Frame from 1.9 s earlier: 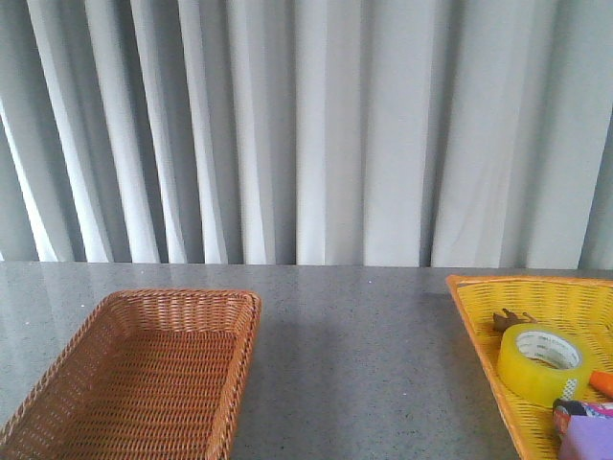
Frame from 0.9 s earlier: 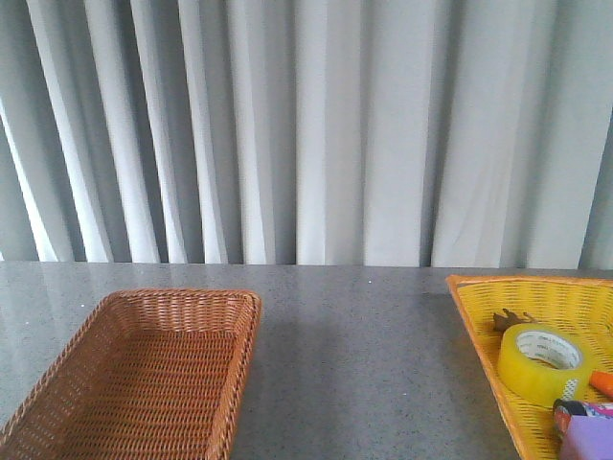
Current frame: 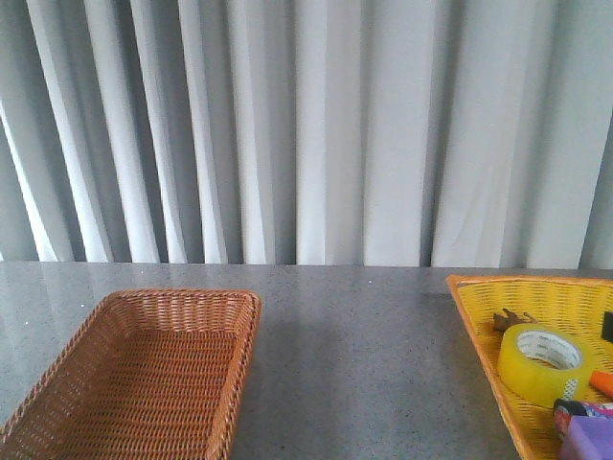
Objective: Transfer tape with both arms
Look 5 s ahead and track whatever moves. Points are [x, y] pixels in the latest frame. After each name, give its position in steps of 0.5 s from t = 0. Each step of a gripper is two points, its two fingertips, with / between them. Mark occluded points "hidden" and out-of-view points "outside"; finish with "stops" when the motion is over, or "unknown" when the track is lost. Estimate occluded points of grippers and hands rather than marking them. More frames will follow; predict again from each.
yellow tape roll: [545, 363] [545, 363] [545, 363] [545, 363] [545, 363] [545, 363] [545, 363] [543, 356] [473, 248] [429, 306] [384, 363]
robot's left gripper: outside outside outside/[11, 251] outside/[34, 249] outside/[44, 263] outside/[43, 272] outside/[43, 276] outside/[43, 276] outside/[43, 276] outside/[43, 280] outside/[42, 285]
robot's right gripper: outside outside [607, 344]/outside [607, 322]/outside [580, 306]/outside [568, 349]/outside [555, 360]/[599, 360] [569, 359]/[585, 359] [489, 245]/[504, 242] [375, 326]/[387, 320] [380, 379]/[395, 371]

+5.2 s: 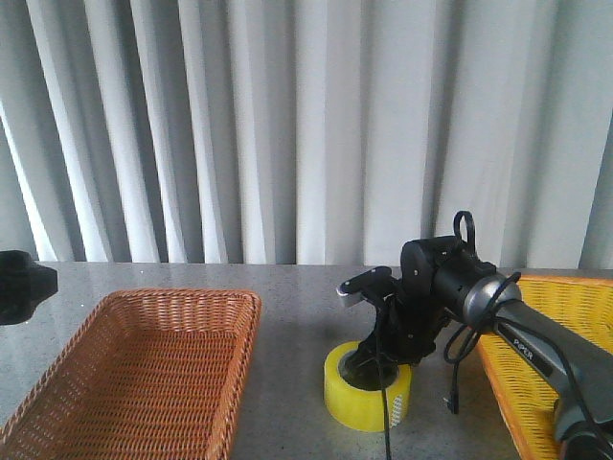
yellow tape roll: [367, 385] [367, 385] [367, 385] [367, 385] [367, 385] [367, 385] [367, 385] [366, 385] [365, 384] [359, 363] [310, 312]
robot's left gripper: outside/[42, 285] outside/[42, 285] outside/[42, 285] [71, 230]/[125, 228] [287, 215]/[337, 231] [351, 305]/[396, 317] [334, 340]/[375, 354] [337, 356]/[365, 363] [331, 359]/[343, 361] [328, 353]/[340, 354] [278, 248]/[290, 251]
robot's right gripper: [374, 381]/[397, 368] [381, 289]/[408, 276] [544, 168]/[545, 168] [571, 156]/[571, 156] stops

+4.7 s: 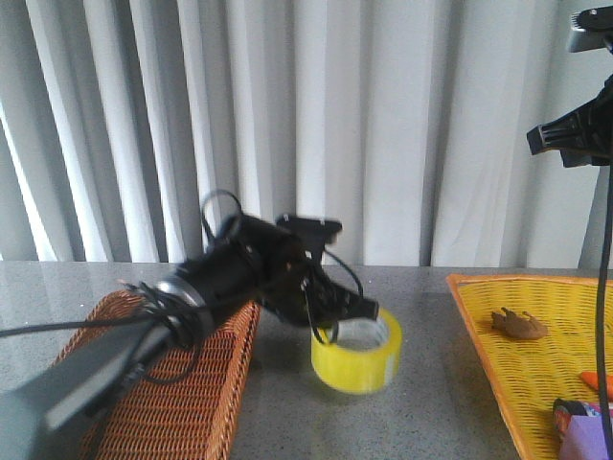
yellow tape roll: [355, 349] [280, 289] [183, 273] [174, 374] stops
robot's left gripper: [321, 311]/[333, 313] [244, 248]/[257, 252] [148, 249]/[161, 249] [143, 352]/[155, 353] [145, 351]/[169, 351] [136, 264]/[171, 262] [49, 85]/[50, 85] [20, 69]/[20, 69] outside outside outside

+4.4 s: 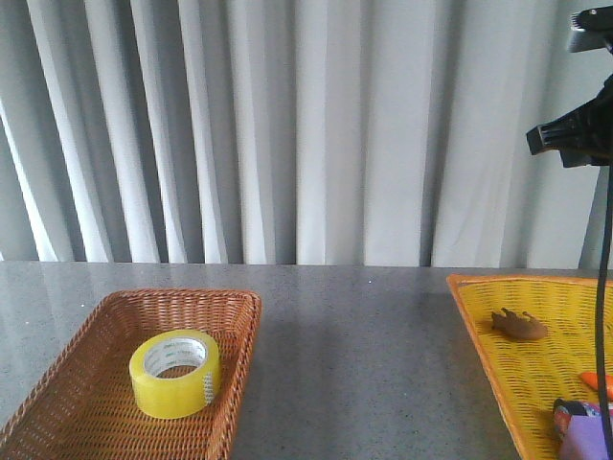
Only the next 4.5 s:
robot's right gripper: [571, 156]/[571, 156] [571, 156]/[571, 156] [571, 156]/[571, 156] [571, 156]/[571, 156] [581, 160]/[581, 160] outside outside outside outside outside

